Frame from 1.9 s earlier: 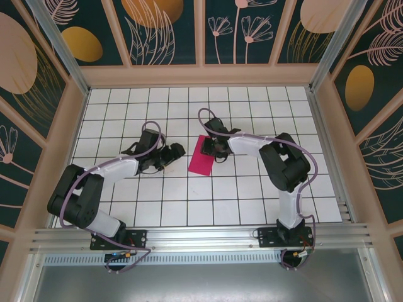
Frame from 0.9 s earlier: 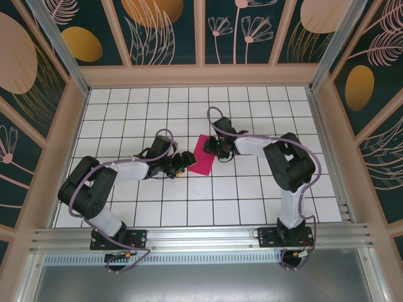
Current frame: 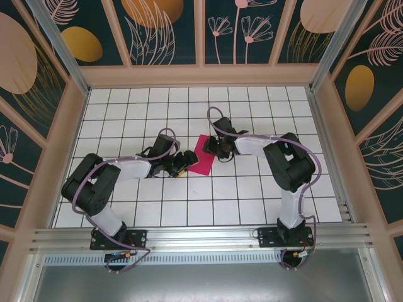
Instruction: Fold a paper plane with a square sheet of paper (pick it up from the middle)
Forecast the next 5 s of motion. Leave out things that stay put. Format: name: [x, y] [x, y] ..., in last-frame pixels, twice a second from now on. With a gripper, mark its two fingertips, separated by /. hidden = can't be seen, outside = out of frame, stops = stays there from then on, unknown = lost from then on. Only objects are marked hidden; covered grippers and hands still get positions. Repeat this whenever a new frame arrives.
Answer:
robot's left gripper: [187, 169]/[197, 162] [192, 165]/[200, 158] [198, 162]/[205, 155] [197, 163]/[204, 157] [199, 161]/[204, 157] [202, 158]/[207, 154] [200, 160]/[202, 159] stops
robot's right gripper: [206, 150]/[213, 153] [206, 150]/[213, 153] [208, 151]/[213, 153] [208, 151]/[212, 153] [208, 151]/[212, 153] [207, 150]/[212, 153] [207, 152]/[211, 154] [205, 157]/[208, 159] [205, 161]/[206, 162] [204, 160]/[206, 161] [208, 160]/[209, 160]

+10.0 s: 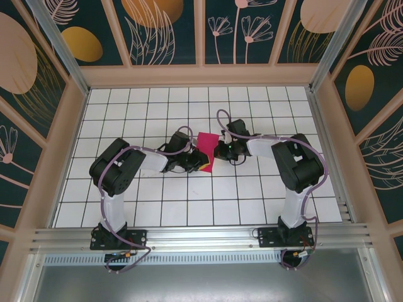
robot's left gripper: [208, 164]/[210, 163] [208, 162]/[210, 160] [206, 152]/[208, 150] [204, 154]/[207, 152] [202, 158]/[205, 156] stops
robot's right gripper: [215, 155]/[215, 155] [215, 155]/[215, 155] [215, 155]/[215, 155] [215, 155]/[215, 155] [215, 155]/[215, 155] [215, 153]/[217, 153] [206, 162]/[206, 162] [207, 167]/[208, 167] [208, 167]/[208, 167] [208, 164]/[208, 164] [211, 169]/[211, 169]

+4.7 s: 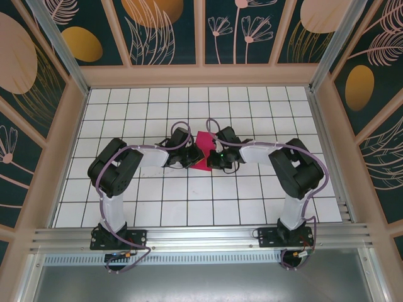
robot's left gripper: [202, 159]/[203, 158] [202, 159]/[203, 157] [202, 159]/[203, 158] [203, 157]/[205, 156] [206, 159]/[207, 158] [205, 162]/[206, 161] [199, 154]/[200, 153] [188, 144]/[189, 143] [203, 144]/[204, 143] [202, 154]/[202, 154] [197, 151]/[198, 151]
robot's right gripper: [208, 166]/[209, 166] [213, 173]/[213, 173] [210, 166]/[210, 166] stops

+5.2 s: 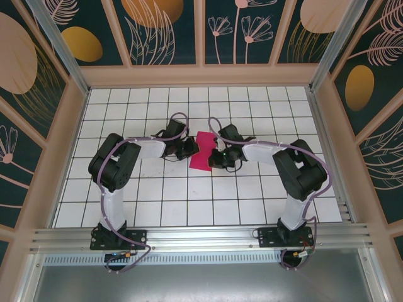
robot's left gripper: [197, 151]/[198, 151] [197, 151]/[198, 151] [197, 151]/[198, 151] [197, 151]/[198, 151] [197, 151]/[198, 151] [197, 151]/[198, 151] [194, 145]/[200, 141] [191, 152]/[198, 147] [193, 155]/[199, 150] [199, 153]/[204, 150] [203, 149]/[204, 148]
robot's right gripper: [210, 165]/[210, 165] [205, 160]/[205, 160] [208, 166]/[208, 166] [205, 158]/[205, 158] [203, 160]/[203, 160] [215, 174]/[215, 174] [215, 148]/[219, 150] [212, 150]/[215, 152] [213, 151]/[214, 151] [215, 152]/[215, 152] [218, 149]/[221, 151]

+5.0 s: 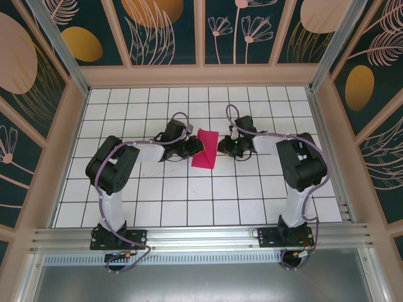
red folded paper: [205, 149] [202, 142] [182, 126] [168, 129] [177, 131] [187, 136] [190, 140] [191, 142] [192, 144] [200, 151] [201, 152]
robot's left gripper: [203, 149]/[204, 148] [201, 144]/[201, 143] [184, 114]/[185, 114] [173, 131]/[173, 132] [189, 143]/[190, 144] [201, 139]/[215, 143] [180, 128]/[200, 125] [148, 144]/[167, 133] [149, 148]/[167, 137] [169, 143]/[179, 136] [193, 147]/[198, 144]
robot's right gripper: [218, 150]/[221, 151] [227, 136]/[237, 141] [240, 133]/[254, 141] [246, 135]/[260, 144] [251, 136]/[265, 146] [253, 135]/[267, 145] [228, 136]/[240, 143] [184, 141]/[190, 142] [181, 146]/[187, 147] [196, 156]/[205, 155] [215, 152]/[225, 158]

